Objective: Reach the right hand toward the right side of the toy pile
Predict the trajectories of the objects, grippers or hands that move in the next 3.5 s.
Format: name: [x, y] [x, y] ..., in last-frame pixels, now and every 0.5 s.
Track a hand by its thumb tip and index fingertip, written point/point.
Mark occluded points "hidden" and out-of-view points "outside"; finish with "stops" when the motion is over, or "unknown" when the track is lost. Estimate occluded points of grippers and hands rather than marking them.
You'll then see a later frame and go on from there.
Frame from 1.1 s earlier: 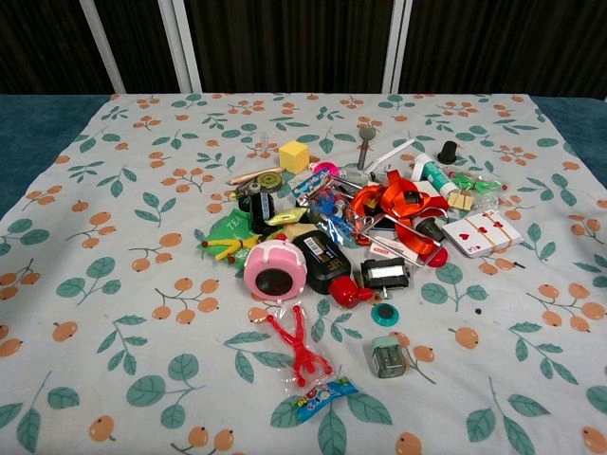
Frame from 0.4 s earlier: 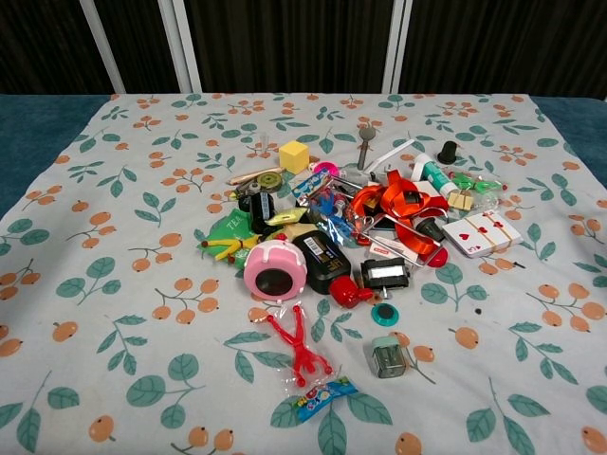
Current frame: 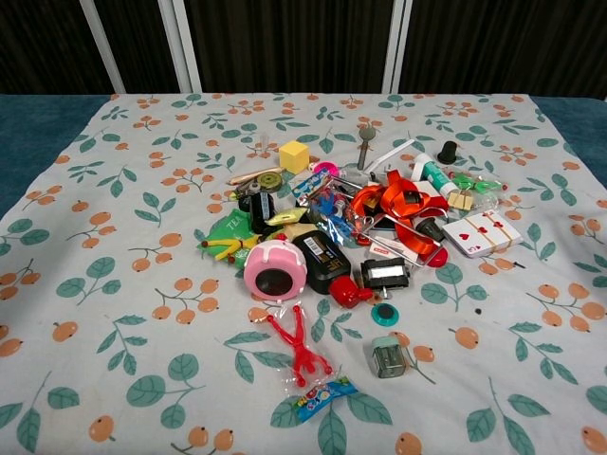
deck of playing cards: [482, 233] [482, 233] [482, 233] [482, 233] [482, 233] [481, 235] [486, 220] [497, 193]
five-fingered robot hand: outside [593, 207]/[567, 123] [525, 237]/[471, 159] [513, 248]/[462, 190] [503, 254]/[456, 206] [490, 256]/[451, 216] [488, 239]/[460, 204] [497, 209]/[472, 173]

